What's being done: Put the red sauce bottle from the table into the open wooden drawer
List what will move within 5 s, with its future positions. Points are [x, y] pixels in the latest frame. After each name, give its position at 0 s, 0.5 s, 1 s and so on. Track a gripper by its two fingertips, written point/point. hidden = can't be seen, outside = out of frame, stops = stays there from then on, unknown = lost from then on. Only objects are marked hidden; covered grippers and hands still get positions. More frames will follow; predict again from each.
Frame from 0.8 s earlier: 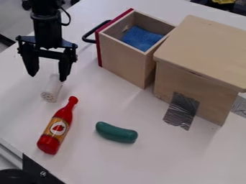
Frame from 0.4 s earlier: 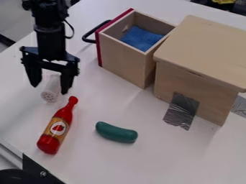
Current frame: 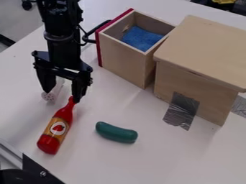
red sauce bottle: [57, 128] [57, 128] [57, 128] [57, 128] [57, 128] [48, 124] [47, 111] [60, 81] [83, 48] [104, 27] [122, 13]
black robot gripper: [47, 93]/[76, 103] [43, 103]/[72, 112] [37, 114]/[66, 124] [30, 127]/[59, 138] [28, 132]/[57, 144] [30, 132]/[54, 142] [32, 120]/[54, 128] [47, 91]/[67, 97] [71, 59]/[91, 64] [93, 38]/[114, 42] [110, 24]/[134, 25]

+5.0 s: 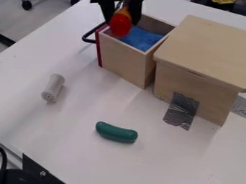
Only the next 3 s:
red sauce bottle: [122, 13] [132, 13] [141, 12] [151, 12] [148, 19] [144, 26] [143, 27]
black robot gripper: [110, 24]/[134, 25] [120, 24]/[144, 25] [130, 24]/[154, 24] [140, 25]/[163, 23] [137, 30]/[161, 28] [133, 36]/[157, 35] [132, 37]/[156, 36]

